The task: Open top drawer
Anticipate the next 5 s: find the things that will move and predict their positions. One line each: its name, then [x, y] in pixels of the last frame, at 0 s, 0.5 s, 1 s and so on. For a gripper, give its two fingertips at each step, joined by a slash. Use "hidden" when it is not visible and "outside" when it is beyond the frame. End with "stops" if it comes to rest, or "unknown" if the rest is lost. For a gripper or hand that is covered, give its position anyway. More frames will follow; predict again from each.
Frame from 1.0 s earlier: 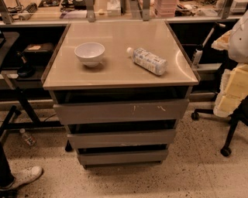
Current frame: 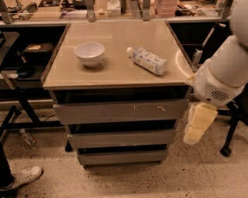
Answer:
robot gripper with yellow fingers: [189, 143]/[186, 82] [174, 153]/[171, 97] [169, 152]/[168, 97] [156, 144]/[159, 95] [148, 139]/[153, 95] [144, 138]/[149, 95] [142, 137]/[148, 96] [141, 137]/[147, 97] [142, 137]/[148, 98] [140, 136]/[145, 98] [140, 139]/[145, 100]

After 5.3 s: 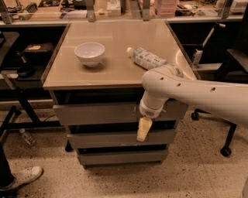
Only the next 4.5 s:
gray top drawer: [121, 109] [121, 113] [122, 119] [122, 125] [122, 131] [123, 137] [123, 141] [123, 143] [123, 143] [124, 145]
robot gripper with yellow fingers: [141, 140]/[145, 102] [144, 145]/[147, 106] [148, 154]/[152, 114] [155, 162]/[157, 120] [160, 169]/[161, 127] [164, 175]/[165, 133] [170, 182]/[170, 138] [173, 185]/[172, 140] [176, 188]/[174, 142] [183, 195]/[180, 146]

